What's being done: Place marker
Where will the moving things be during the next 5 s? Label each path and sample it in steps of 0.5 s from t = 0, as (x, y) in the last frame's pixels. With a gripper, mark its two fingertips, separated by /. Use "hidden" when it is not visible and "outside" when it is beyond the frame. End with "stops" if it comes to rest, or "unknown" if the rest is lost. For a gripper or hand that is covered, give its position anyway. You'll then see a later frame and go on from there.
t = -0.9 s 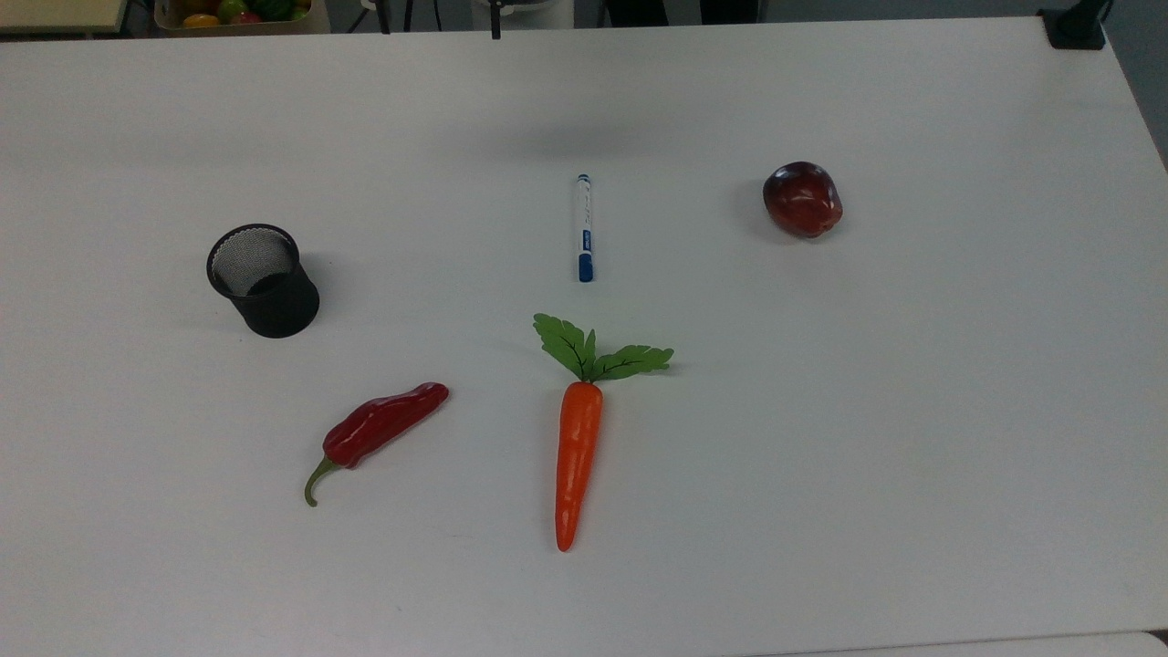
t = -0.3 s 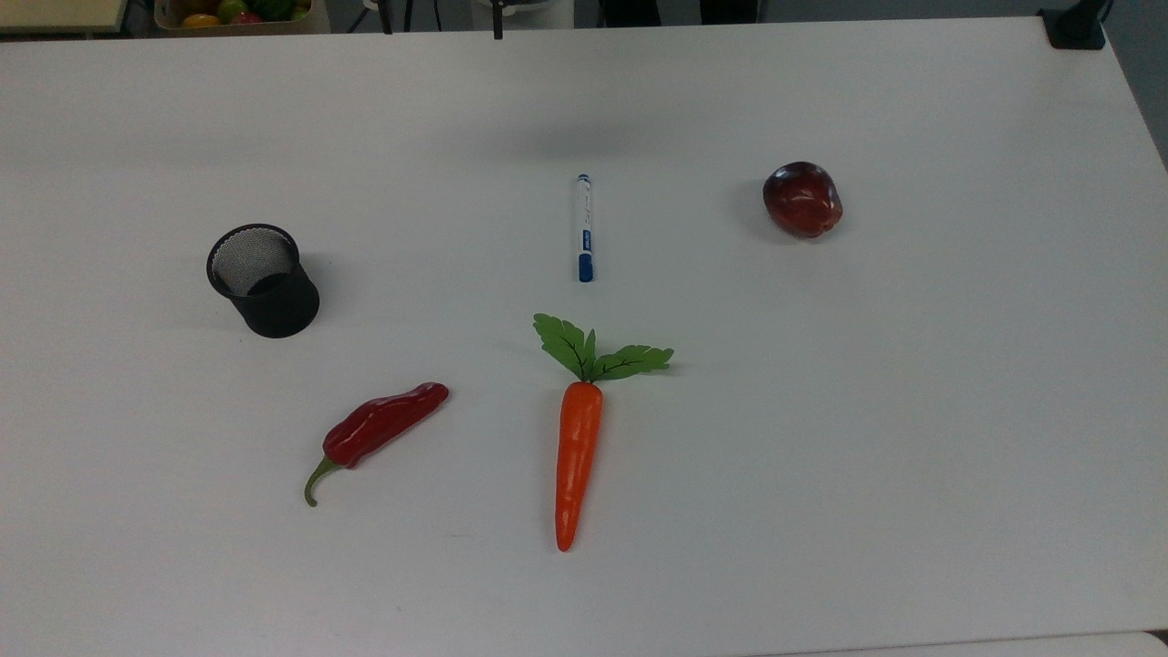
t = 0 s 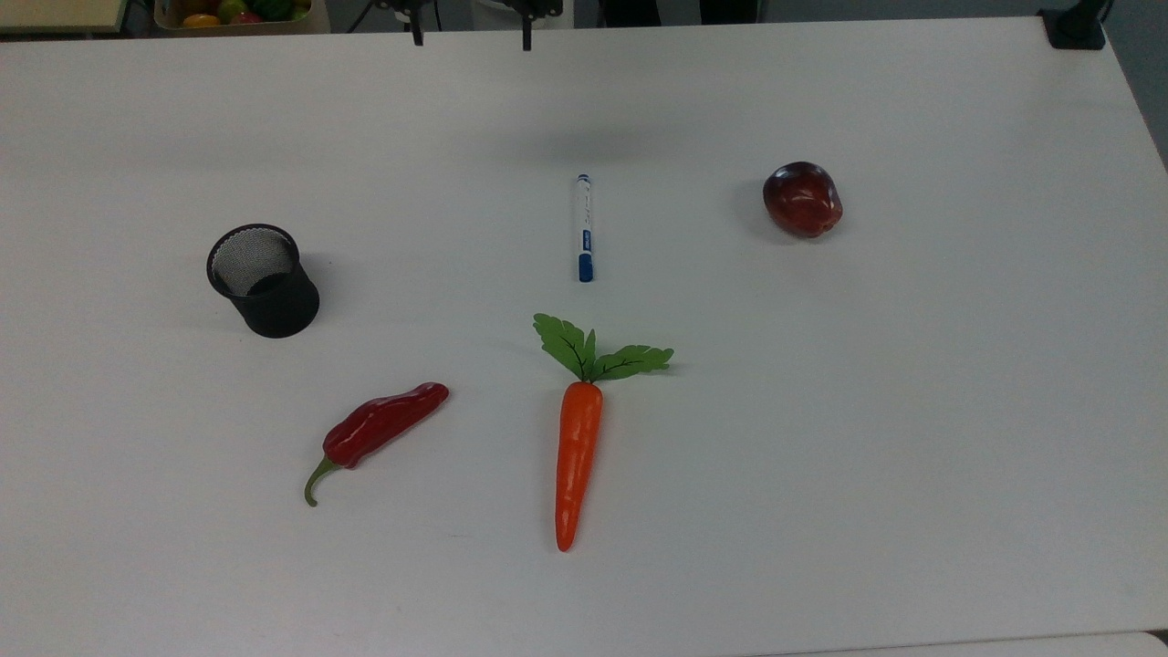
white marker with blue cap: (584, 228) (584, 228) (584, 228) (584, 228) (584, 228) (588, 228) (592, 228) (594, 229) (594, 222) (563, 167) (452, 126)
black two-finger gripper: (418, 44)/(527, 49) (483, 117)/(582, 119) (520, 169)/(609, 169) (531, 215)/(610, 217) (551, 244)/(609, 244) (571, 249)/(604, 249) (581, 251)/(601, 251) (583, 254)/(602, 254) (583, 246)/(601, 247) (551, 191)/(572, 194) (437, 148)/(458, 153)

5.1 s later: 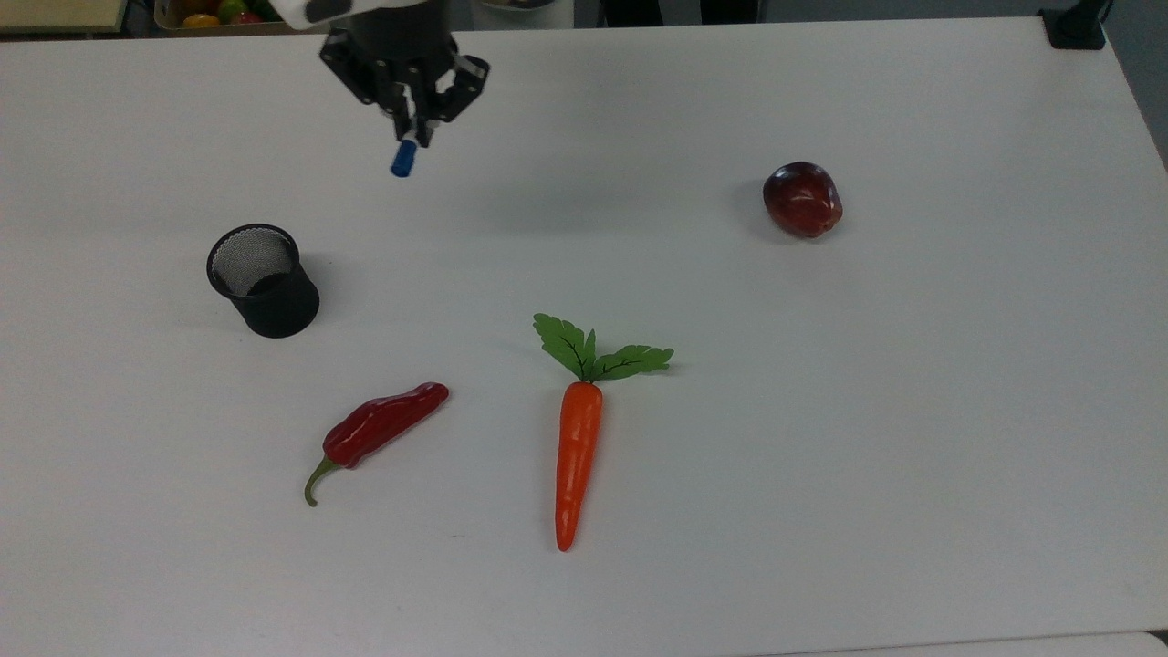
white marker with blue cap: (418, 119) (248, 155) (167, 203) (183, 238) (213, 256) (263, 283) stops
black two-finger gripper: (402, 141)/(423, 146) (221, 172)/(244, 180) (140, 212)/(161, 222) (156, 249)/(177, 258) (184, 271)/(205, 280) (173, 269)/(237, 290) (166, 258)/(264, 287) (248, 251)/(353, 275) (342, 161)/(450, 175) (388, 73)/(499, 79) (377, 35)/(489, 42)

